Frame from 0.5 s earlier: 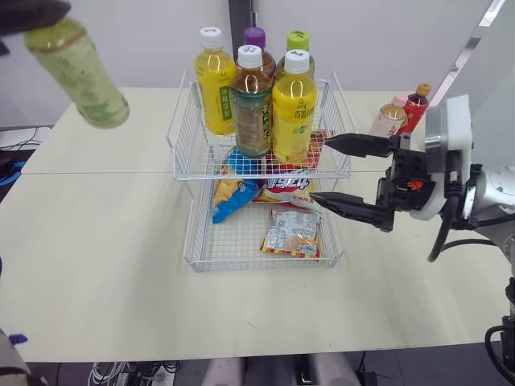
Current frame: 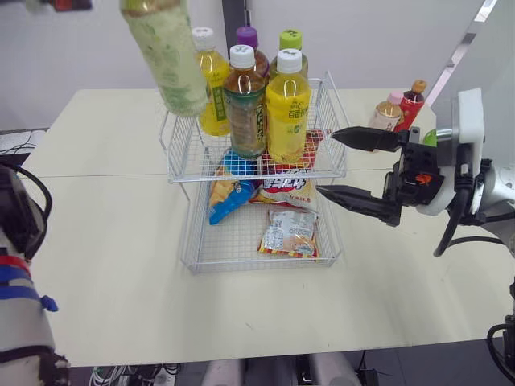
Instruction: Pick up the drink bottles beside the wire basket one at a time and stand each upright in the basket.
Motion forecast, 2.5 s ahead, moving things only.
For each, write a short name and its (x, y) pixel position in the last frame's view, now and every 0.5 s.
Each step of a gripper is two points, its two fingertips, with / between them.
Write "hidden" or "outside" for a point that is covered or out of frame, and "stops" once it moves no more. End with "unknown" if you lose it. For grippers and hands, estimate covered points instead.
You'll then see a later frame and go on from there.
pale green tea bottle with green cap: (167, 51) (193, 86) (206, 107) (204, 108) (206, 107) (208, 106)
left gripper: outside outside (221, 54)/(203, 32) (197, 64)/(160, 40) (155, 133)/(92, 114) (113, 203)/(24, 189)
right gripper: (330, 135)/(315, 188) (337, 134)/(321, 186) (344, 135)/(327, 186) (364, 140)/(343, 188) (401, 148)/(375, 186) (439, 157)/(407, 185)

